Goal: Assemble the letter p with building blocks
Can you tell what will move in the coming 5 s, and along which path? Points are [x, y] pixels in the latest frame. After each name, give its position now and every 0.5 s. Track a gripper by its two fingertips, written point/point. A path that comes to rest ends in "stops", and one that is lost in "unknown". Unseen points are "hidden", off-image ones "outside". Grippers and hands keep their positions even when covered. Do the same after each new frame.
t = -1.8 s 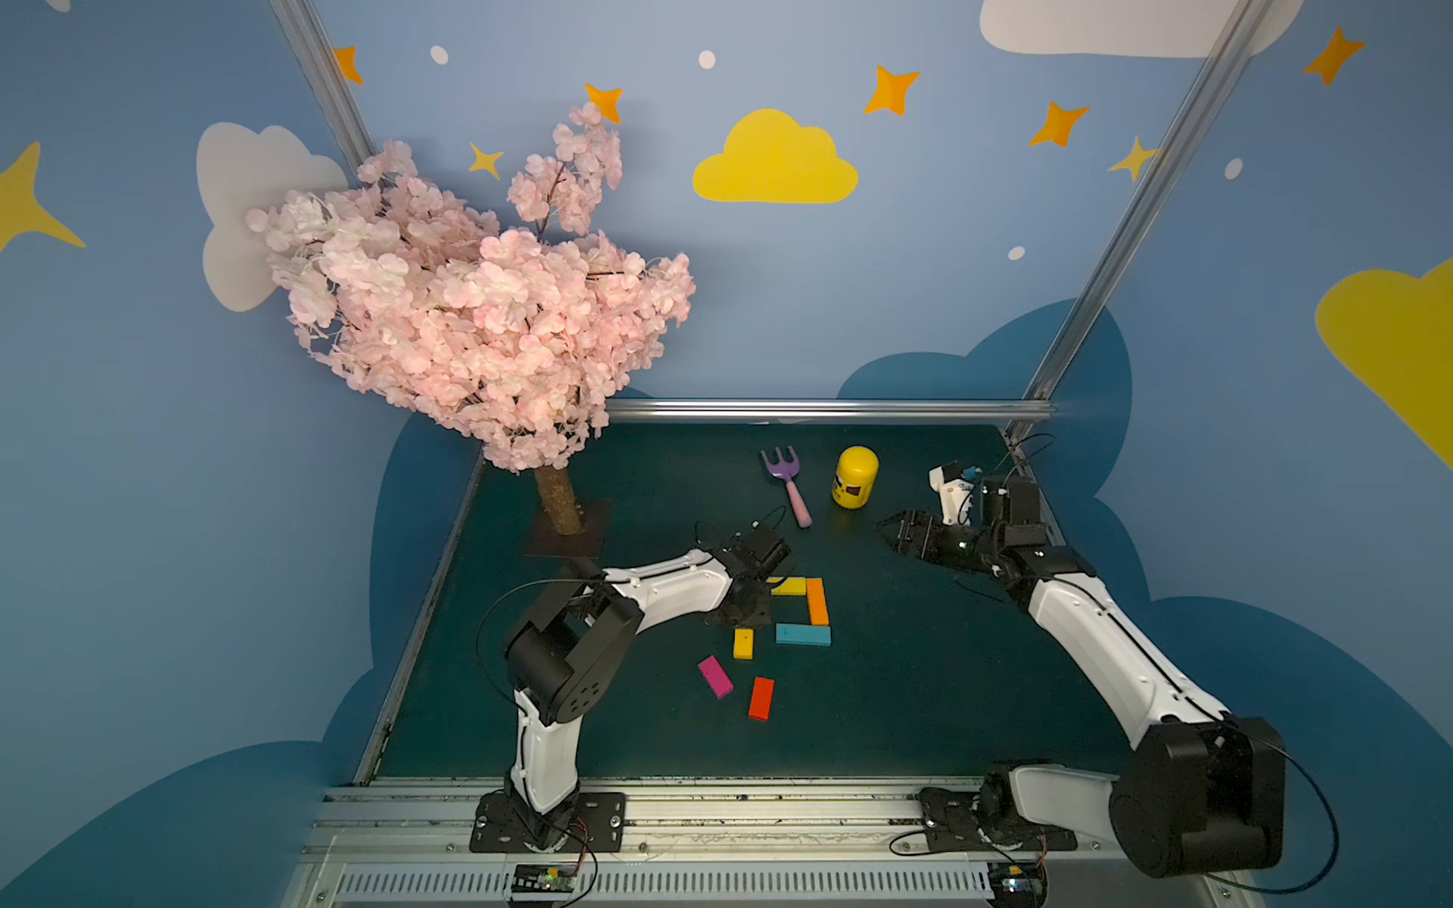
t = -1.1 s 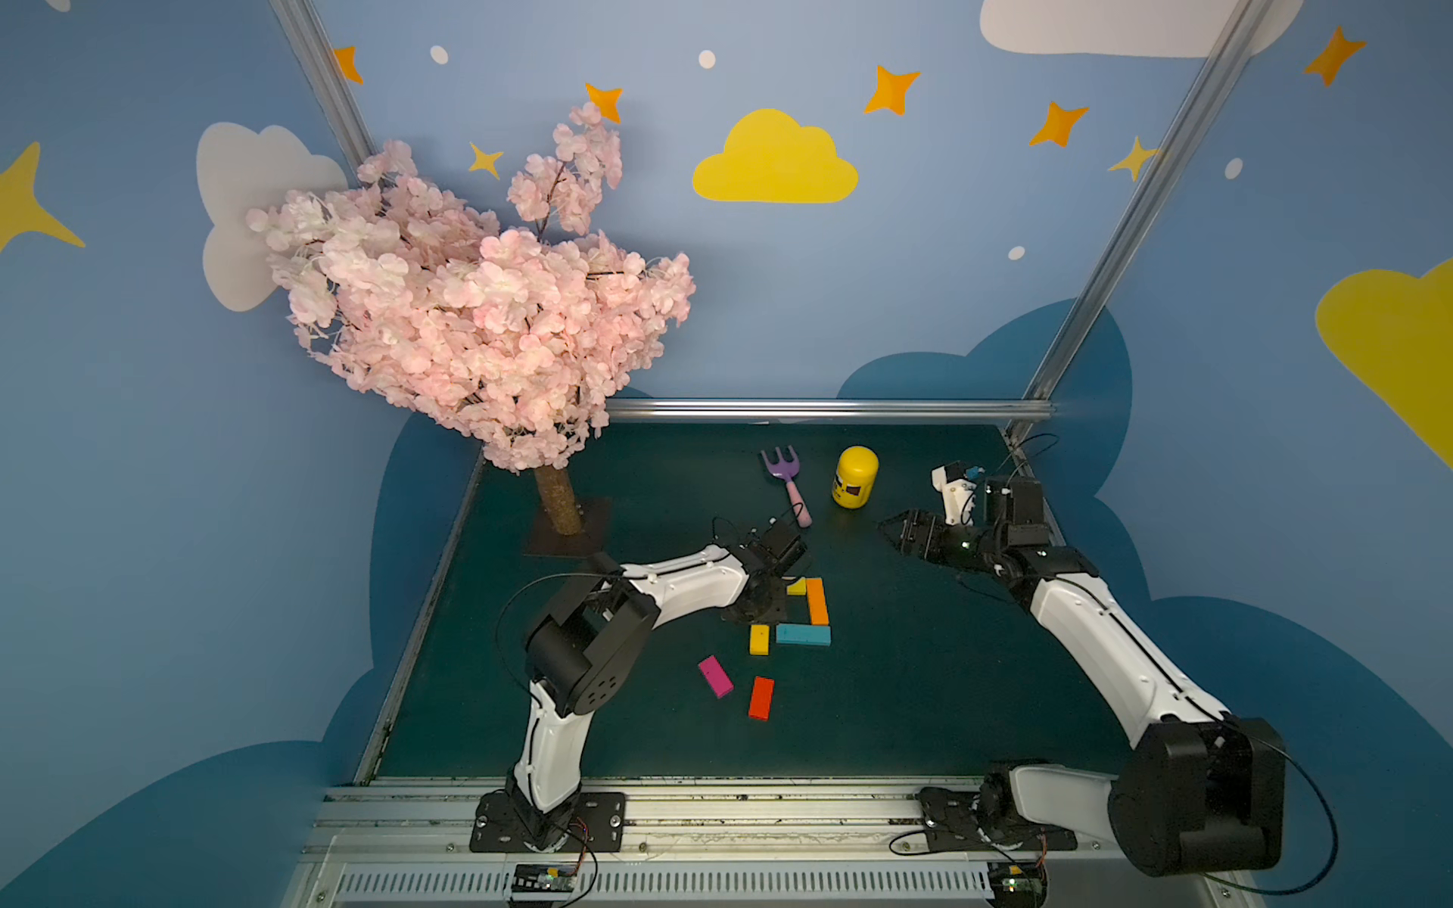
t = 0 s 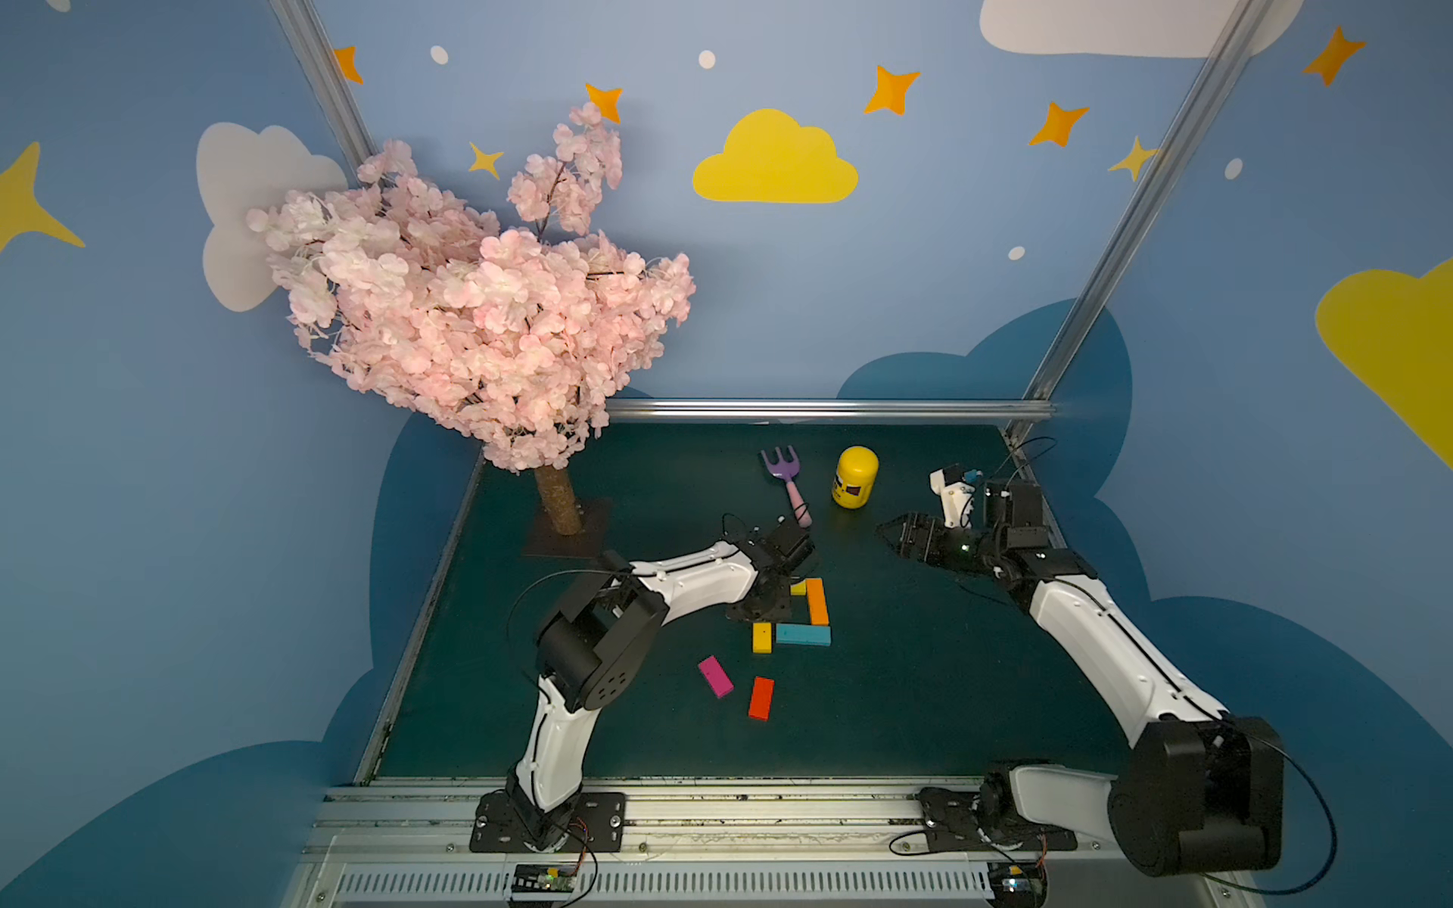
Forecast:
left gripper: [754, 617]/[776, 617] [754, 611]/[776, 611] [754, 611]/[776, 611] [748, 615]/[780, 615] [747, 552]/[750, 574] [698, 521]/[695, 538] [686, 508]/[684, 518] stops
right gripper: [879, 533]/[881, 524] [879, 533]/[881, 524] [876, 533]/[879, 524] [874, 535]/[877, 526] [819, 608]/[819, 584] [744, 663]/[773, 663] [739, 685]/[779, 686] [742, 689]/[781, 690] stops

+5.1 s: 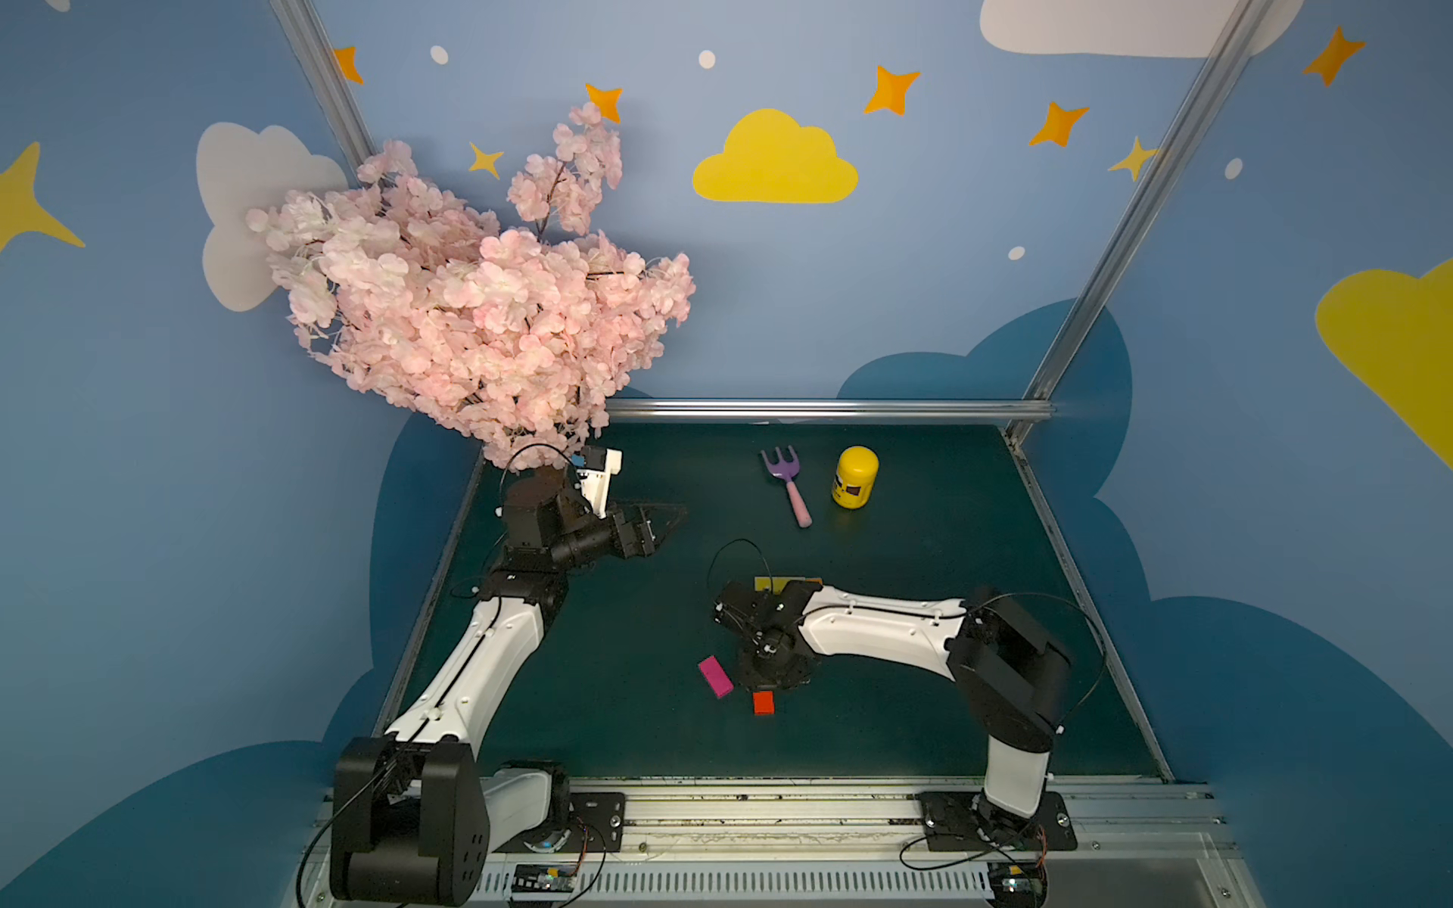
red block: [763, 695] [769, 680] [765, 672] stops
right gripper: [751, 686]/[776, 686] [758, 673]/[781, 673] [754, 665]/[778, 665] [753, 662]/[776, 662] [751, 658]/[776, 658] [752, 658]/[777, 658] [753, 657]/[776, 657] [733, 665]/[759, 661] [713, 673]/[743, 666] [697, 681]/[731, 670] [697, 683]/[731, 670]

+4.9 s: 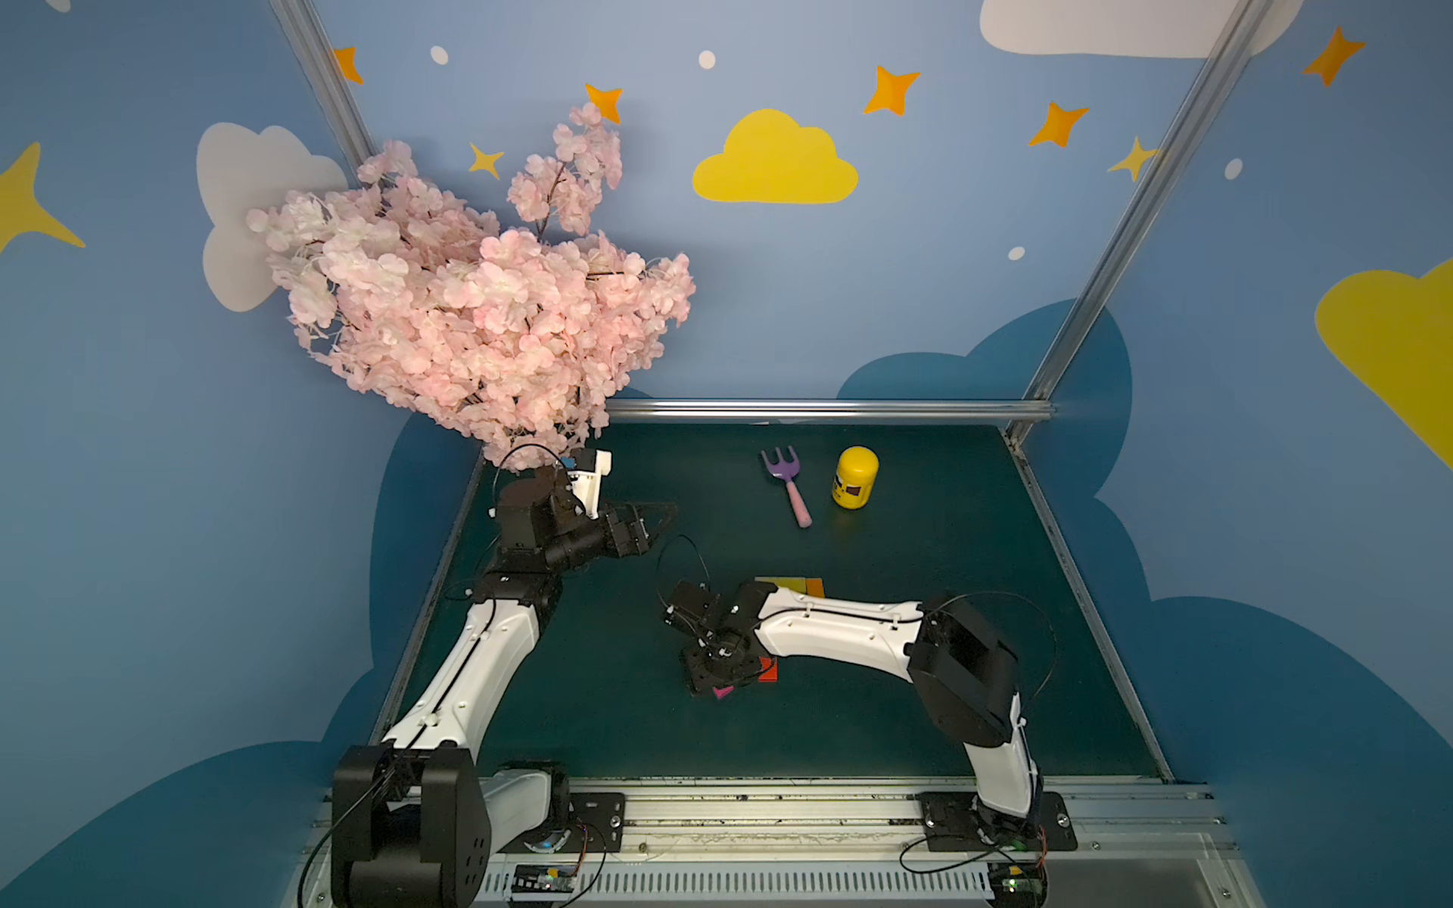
magenta block: [715, 676] [715, 676] [717, 676] [724, 676] [752, 697] [768, 711] stops
left gripper: [679, 504]/[677, 513] [679, 504]/[677, 513] [679, 504]/[677, 513] [679, 504]/[677, 513] [679, 504]/[677, 513] [680, 504]/[678, 513] [681, 504]/[679, 513] [681, 504]/[679, 513] [681, 504]/[679, 513] [681, 504]/[679, 513] [703, 533]/[701, 543]
right gripper: [697, 683]/[731, 670] [699, 681]/[731, 670] [704, 681]/[729, 671] [713, 681]/[735, 672] [740, 700]/[764, 694] [757, 711]/[780, 709] [758, 706]/[781, 706] [758, 701]/[781, 701] [758, 699]/[781, 699] [754, 699]/[787, 699] [773, 646]/[802, 648]

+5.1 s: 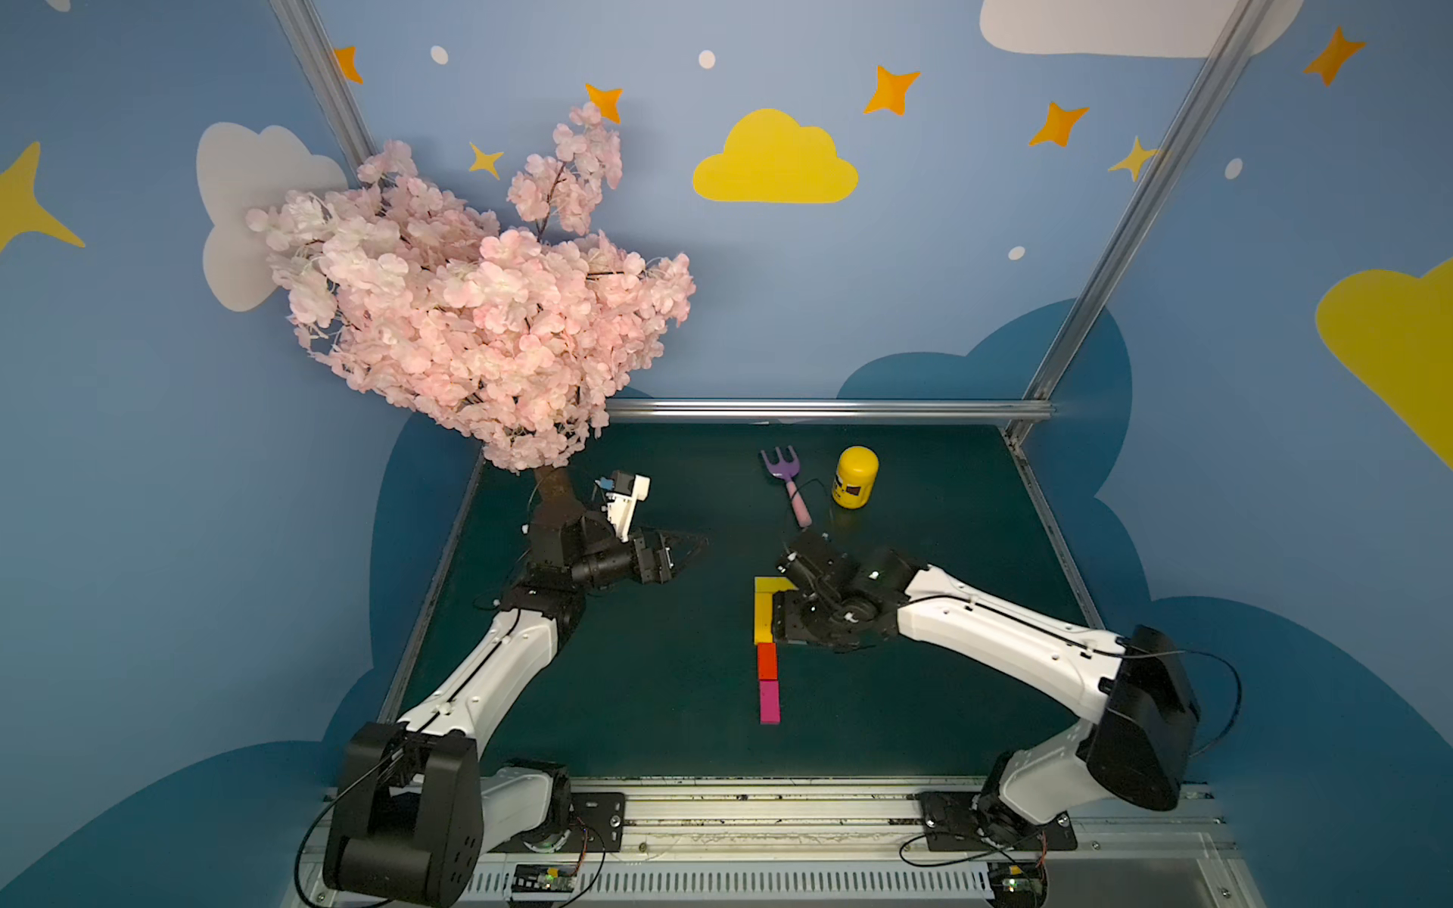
left gripper: [706, 538]/[704, 547] [737, 577]/[736, 584] [751, 604]/[751, 611] [753, 619]/[753, 626] [757, 623]/[757, 630] [759, 624]/[759, 631] [762, 624]/[762, 631] [760, 617]/[760, 624] [707, 561]/[705, 573] [627, 538]/[626, 556] [597, 543]/[596, 568]
right gripper: [776, 638]/[804, 640] [807, 612]/[818, 608] [815, 604]/[817, 597] [810, 611]/[812, 604] [809, 611]/[811, 604] [807, 610]/[810, 603] [805, 609]/[807, 602] [809, 611]/[811, 604] [847, 580]/[850, 568] [908, 554]/[912, 534] [930, 564]/[933, 536]

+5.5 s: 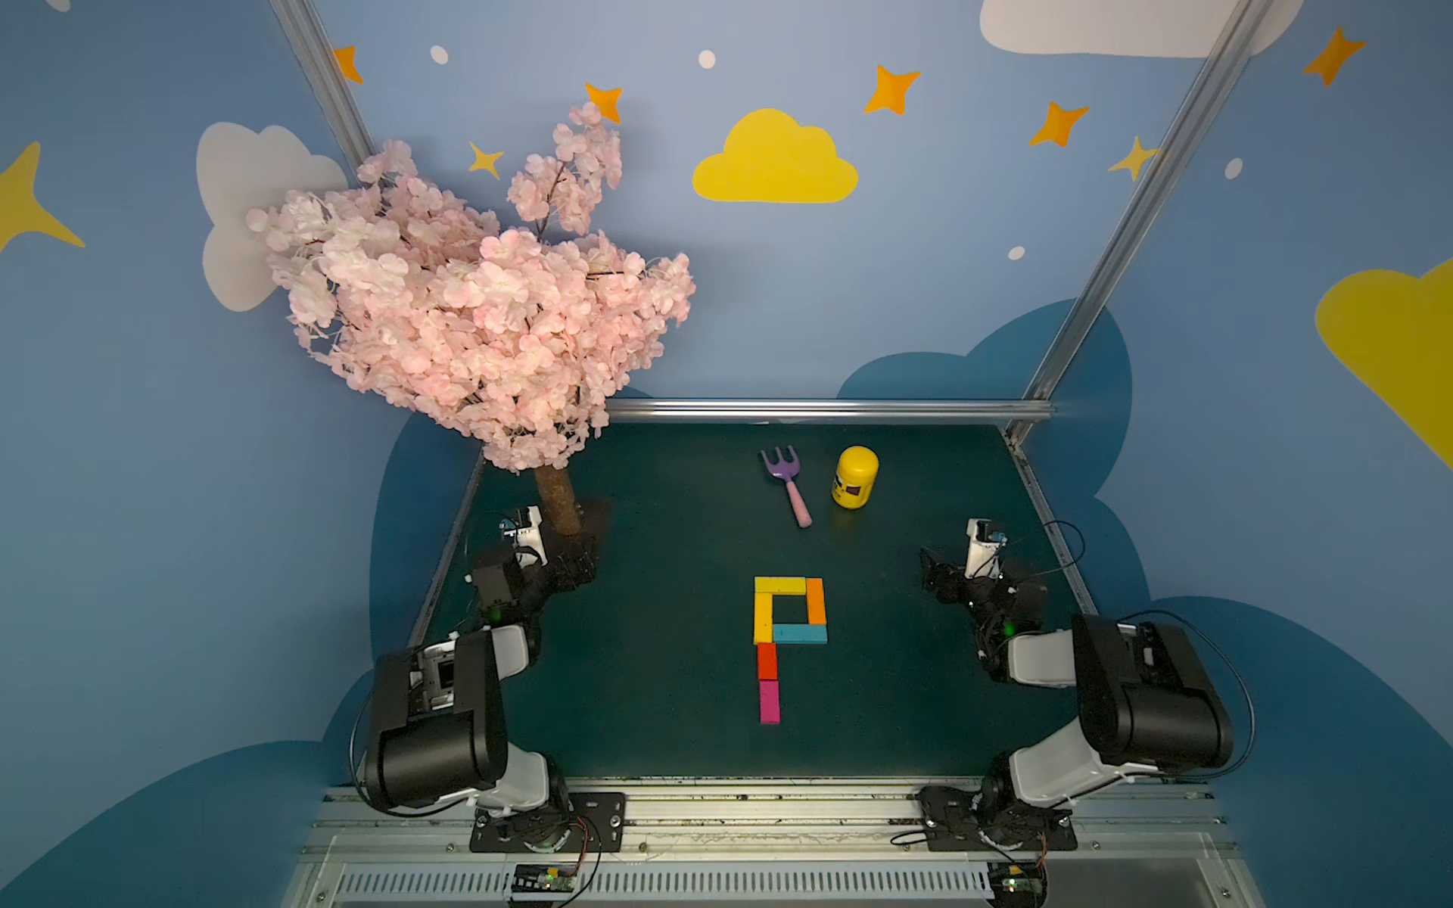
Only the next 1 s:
left gripper: [597, 540]/[595, 574] [613, 554]/[610, 586] [622, 563]/[620, 592]

